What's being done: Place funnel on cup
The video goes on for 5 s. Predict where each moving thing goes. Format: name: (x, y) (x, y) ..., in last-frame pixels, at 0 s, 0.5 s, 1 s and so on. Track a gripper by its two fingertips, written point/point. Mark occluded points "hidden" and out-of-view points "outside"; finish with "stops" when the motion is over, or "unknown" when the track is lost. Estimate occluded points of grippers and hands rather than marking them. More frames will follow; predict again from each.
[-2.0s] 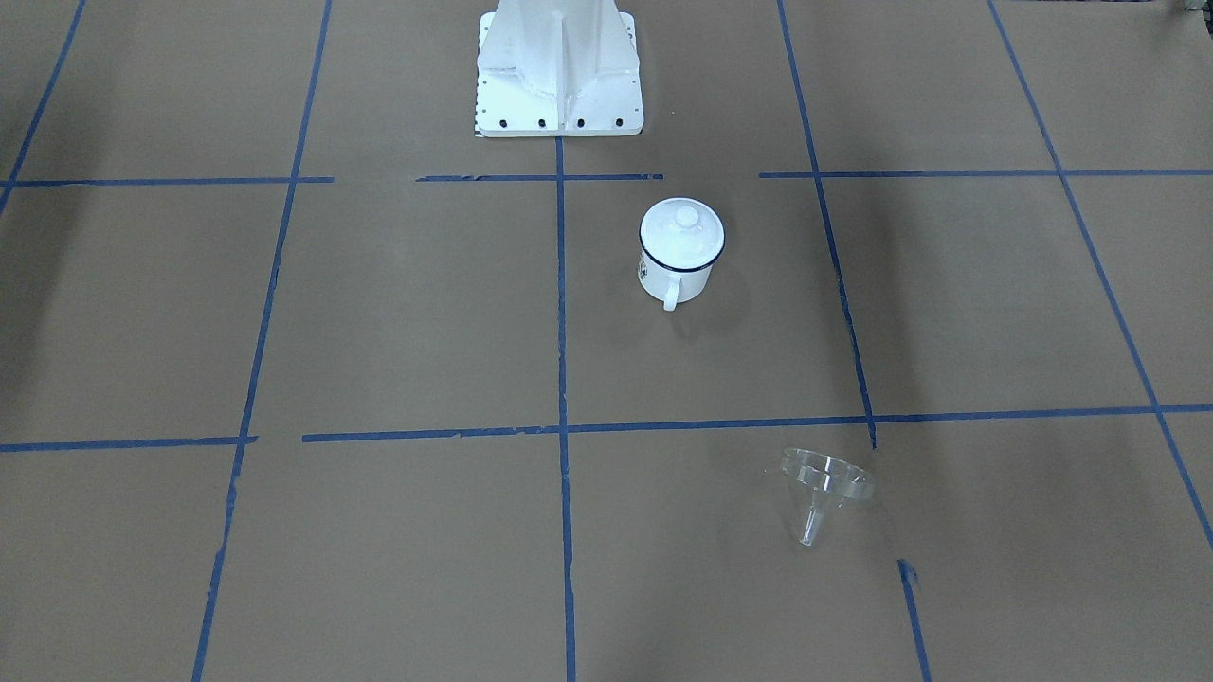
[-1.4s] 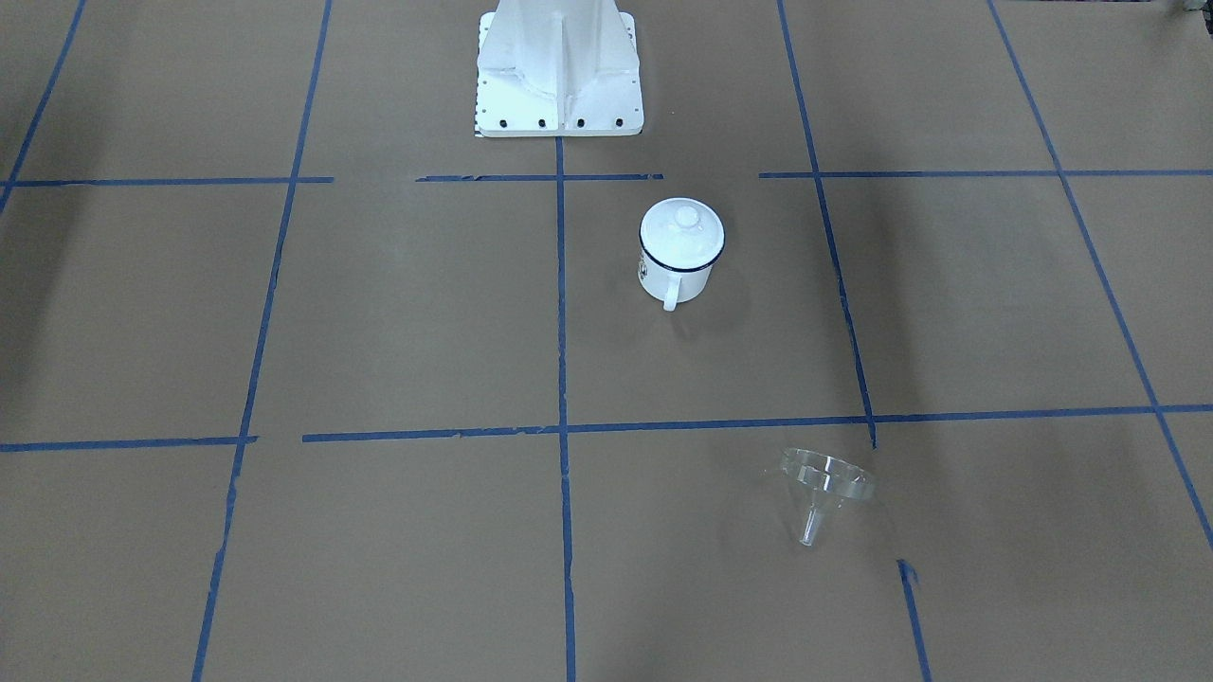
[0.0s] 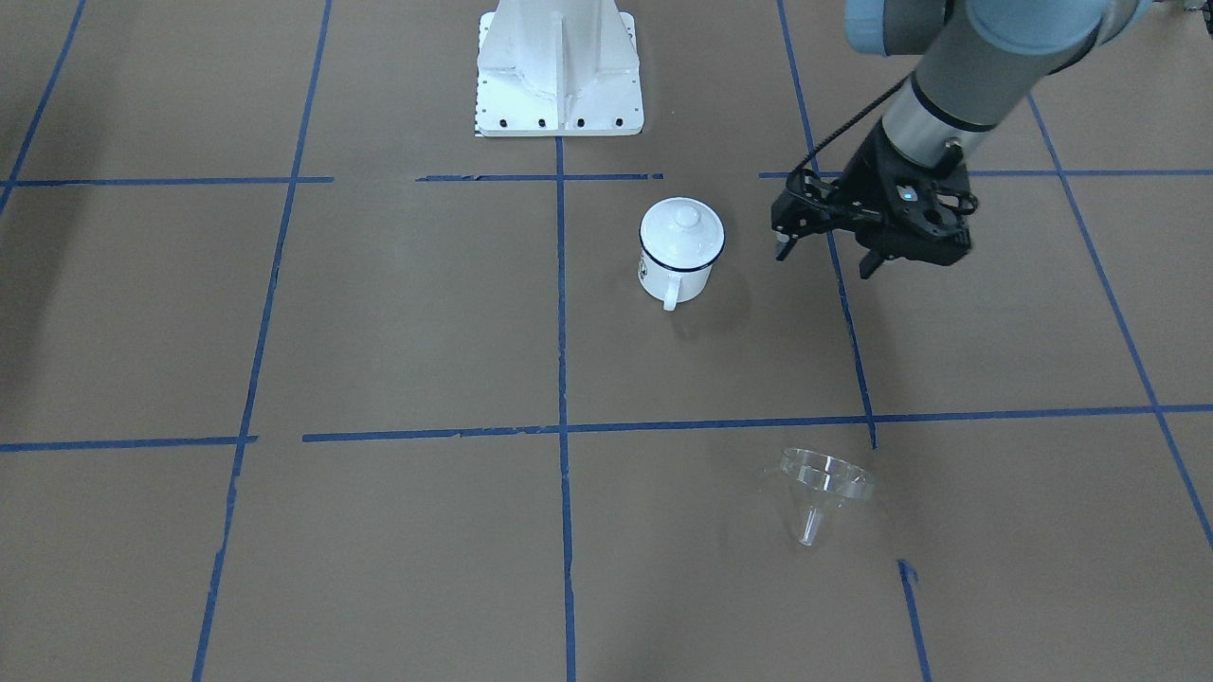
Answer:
white round lid with knob: (682, 229) (682, 229) (682, 229) (682, 229) (681, 224) (700, 233) (745, 258) (790, 284) (798, 299) (801, 311) (802, 313)
robot's left gripper: (857, 273)/(781, 257) (744, 221)/(676, 221) (722, 214)/(659, 218) (706, 220)/(664, 224) (694, 224)/(669, 226) (715, 202)/(689, 205) (783, 224)/(757, 227) (816, 281)/(792, 282) (825, 298)/(797, 300) (845, 290)/(782, 292) (834, 334)/(786, 359)

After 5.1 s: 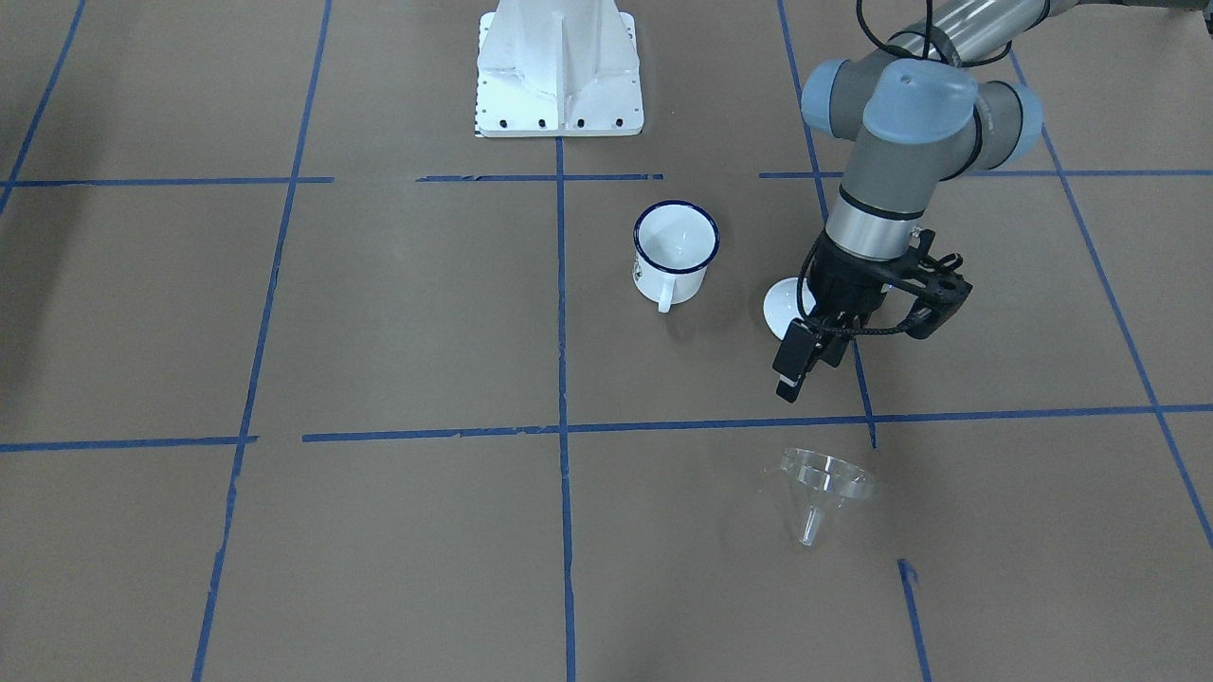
clear plastic funnel: (823, 489) (823, 489) (820, 490) (818, 478) (825, 392) (833, 306) (790, 265) (739, 231) (688, 197) (680, 222) (679, 225)
robot's left gripper: (829, 362)/(788, 393) (833, 455)/(809, 494) (831, 476)/(811, 508) (806, 491)/(804, 493) (809, 454)/(808, 455) (821, 311)/(819, 313) (720, 199)/(717, 201) (670, 183)/(667, 185) (648, 204)/(646, 205) (650, 229)/(625, 239) (674, 217)/(611, 237)

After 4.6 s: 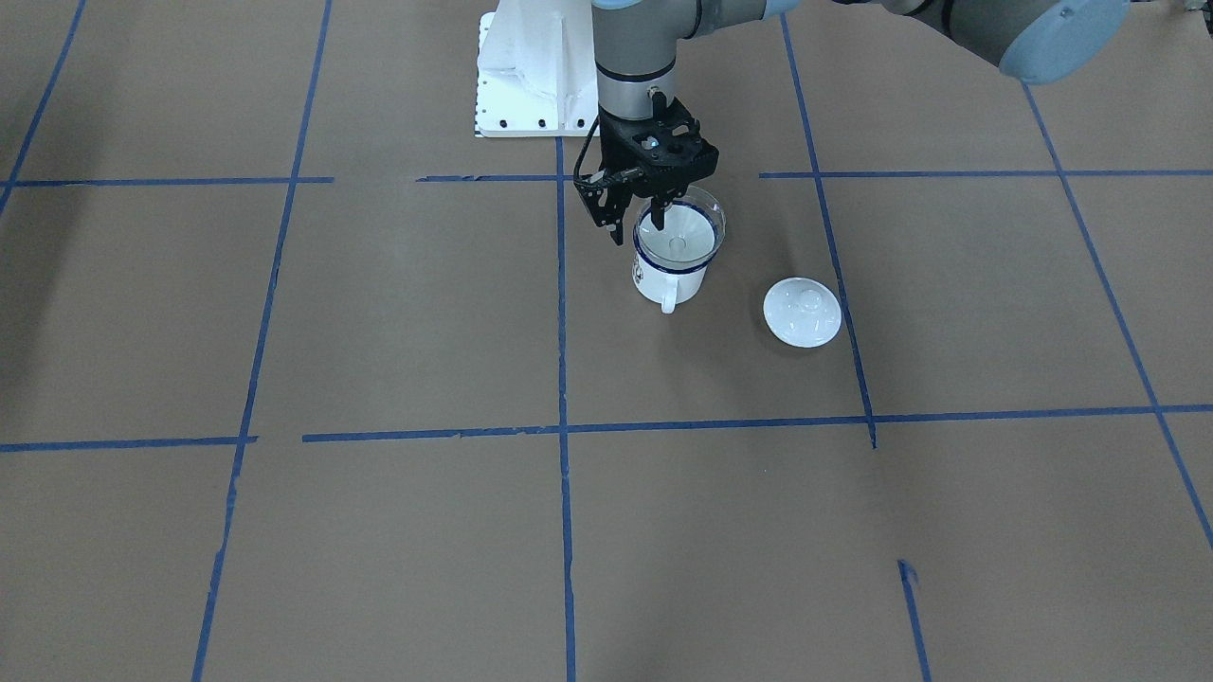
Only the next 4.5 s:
robot's left gripper: (654, 230)/(623, 241) (674, 217)/(610, 236) (766, 261)/(690, 265) (1130, 308)/(1039, 301) outside outside stops

